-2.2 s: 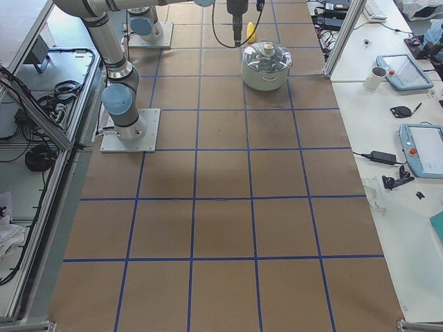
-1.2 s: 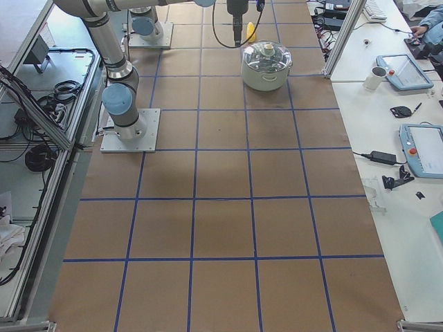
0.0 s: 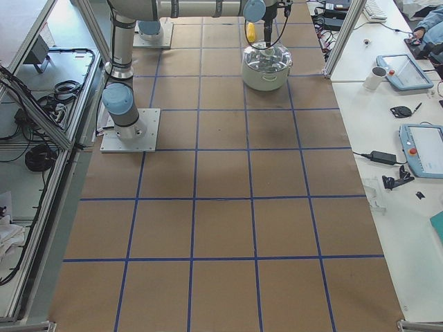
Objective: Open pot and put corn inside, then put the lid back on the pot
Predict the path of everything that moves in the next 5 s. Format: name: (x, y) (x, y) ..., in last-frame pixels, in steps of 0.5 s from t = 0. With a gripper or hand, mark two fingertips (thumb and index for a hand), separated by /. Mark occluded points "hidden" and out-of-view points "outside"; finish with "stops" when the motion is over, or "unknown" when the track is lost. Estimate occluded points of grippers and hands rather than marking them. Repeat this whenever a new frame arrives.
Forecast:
glass pot lid: (267, 55) (267, 55) (267, 55) (268, 55) (267, 54) (260, 53) (252, 52) (247, 52) (244, 51) stops
yellow corn cob: (251, 32) (251, 32) (251, 32) (251, 32) (251, 31) (254, 28) (257, 24) (260, 25) (265, 35) (269, 45) (268, 54)
robot's left gripper: (255, 7)/(244, 11) (259, 21)/(246, 23) (258, 28)/(245, 28) (257, 31)/(244, 31) (257, 34)/(244, 34) (255, 35)/(247, 35) (258, 24)/(251, 25) (262, 21)/(256, 23) (270, 30)/(264, 33) (272, 48)/(267, 50) (273, 52)/(267, 55)
robot's right gripper: (270, 35)/(269, 48) (273, 41)/(271, 53) (272, 45)/(271, 56) (270, 48)/(270, 56) (271, 47)/(272, 53) (270, 38)/(270, 45) (259, 41)/(260, 48) (249, 42)/(250, 49) stops

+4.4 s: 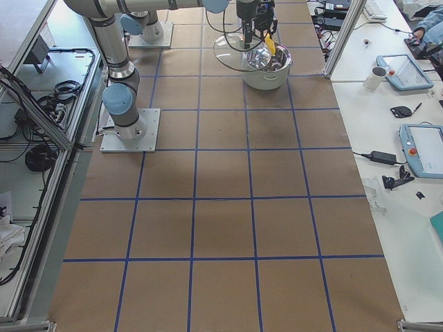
glass pot lid: (242, 51) (243, 51) (243, 51) (247, 51) (255, 52) (259, 52) (262, 51) (265, 52) stops
yellow corn cob: (269, 44) (268, 52) (268, 61) stops
robot's left gripper: (272, 45)/(266, 48) (273, 52)/(267, 55) (277, 42)/(263, 50) (276, 26)/(263, 35) (269, 2)/(262, 10) outside/(252, 1) outside outside stops
robot's right gripper: (246, 41)/(247, 49) (246, 41)/(248, 49) (247, 41)/(248, 49) (248, 41)/(249, 49) (260, 43)/(260, 51) (268, 42)/(268, 48) (268, 43)/(268, 49) (268, 45)/(268, 51) (269, 47)/(270, 53) stops

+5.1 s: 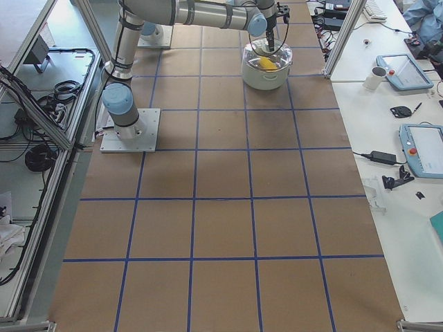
person's hand: outside outside outside (417, 36)/(413, 36) (421, 30)/(417, 31) (424, 23)/(421, 26) (427, 22)/(423, 25) (429, 22)/(426, 24) outside outside outside

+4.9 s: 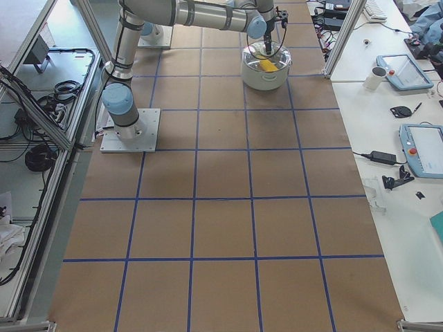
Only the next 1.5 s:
robot's right gripper: (268, 50)/(269, 56) (270, 41)/(271, 53) (258, 36)/(257, 48) (234, 35)/(233, 47)

